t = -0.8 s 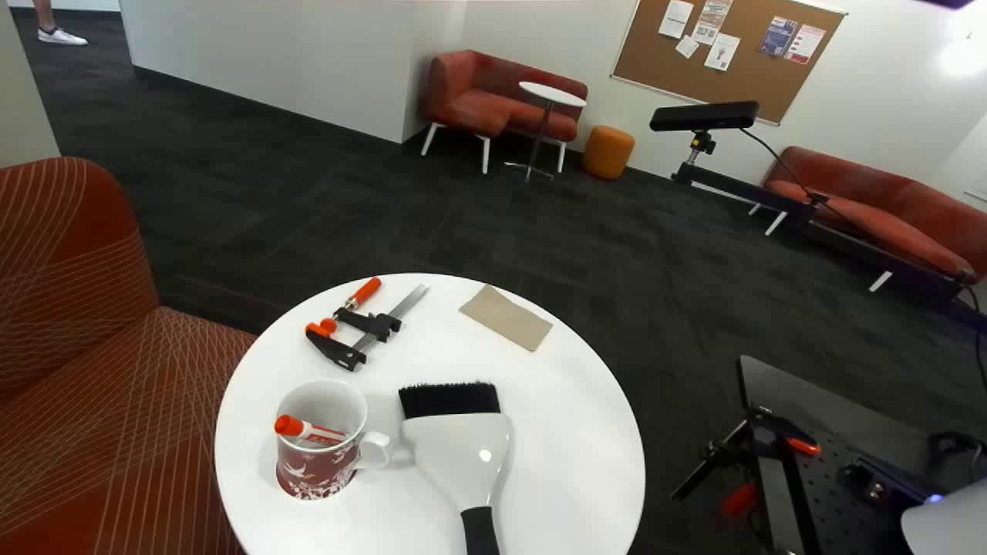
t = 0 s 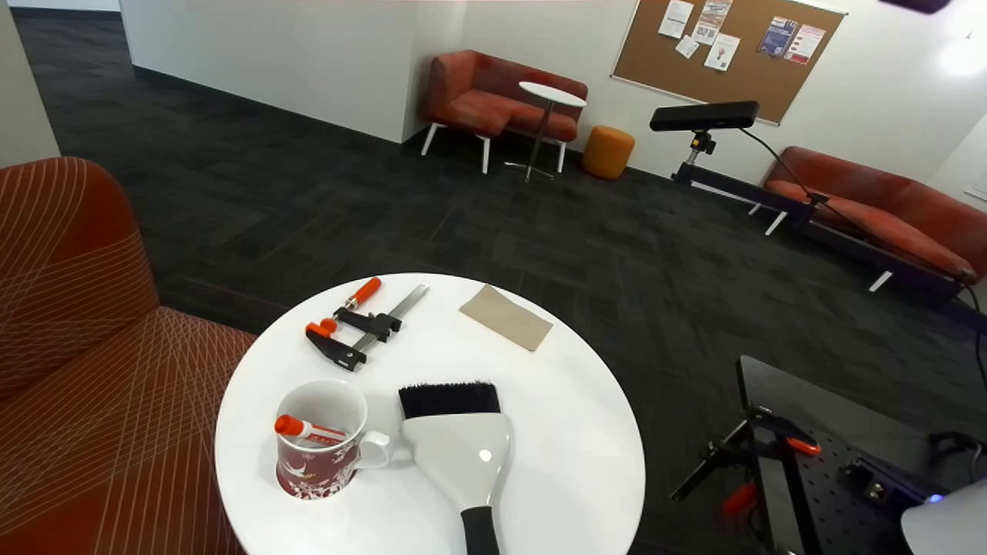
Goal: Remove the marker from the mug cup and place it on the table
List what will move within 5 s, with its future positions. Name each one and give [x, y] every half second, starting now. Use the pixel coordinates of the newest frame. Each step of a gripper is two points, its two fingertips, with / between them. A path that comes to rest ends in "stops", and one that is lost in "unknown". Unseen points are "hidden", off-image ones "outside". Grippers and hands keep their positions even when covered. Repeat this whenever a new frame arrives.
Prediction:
gripper: outside [669, 88]/[717, 67] [529, 178]/[523, 209] [528, 176]/[520, 208] [457, 222]/[434, 259] [416, 283]/[401, 336] [390, 310]/[387, 368] [356, 337]/[361, 403] [354, 347]/[359, 413] [351, 351]/[365, 417] [329, 369]/[346, 423]

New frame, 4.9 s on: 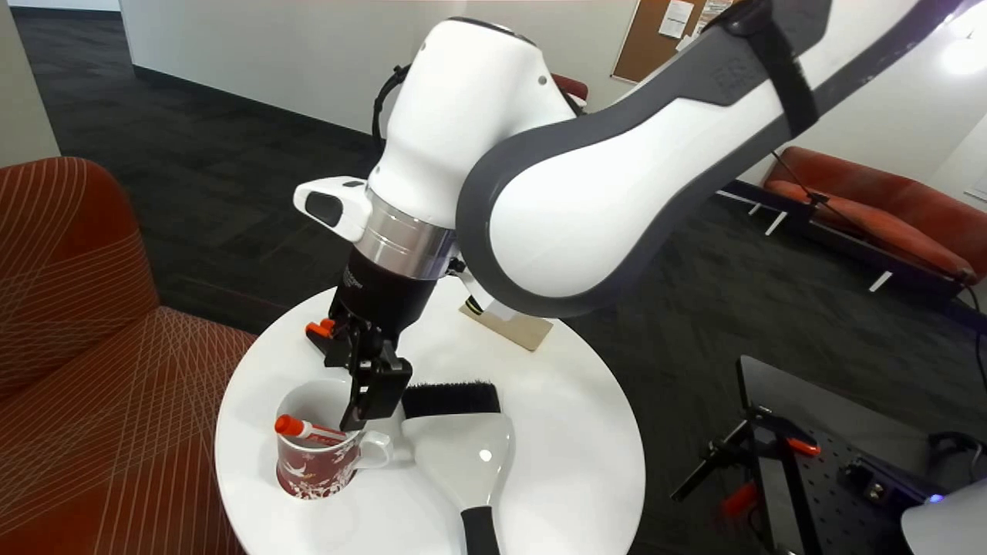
red-capped marker: [316, 433] [316, 433] [316, 433] [316, 434] [313, 431] [298, 390] [334, 321] [440, 284] [538, 331] [576, 391] [581, 432]
gripper: [333, 365]/[350, 424] [318, 388]/[326, 419] [311, 398]/[319, 429] [300, 414]/[308, 440] [297, 421]/[301, 434] [277, 389]/[280, 402] [290, 295]/[290, 309] [432, 256]/[430, 267] [532, 319]/[529, 329] [570, 377]/[567, 387] [569, 415]/[565, 424]

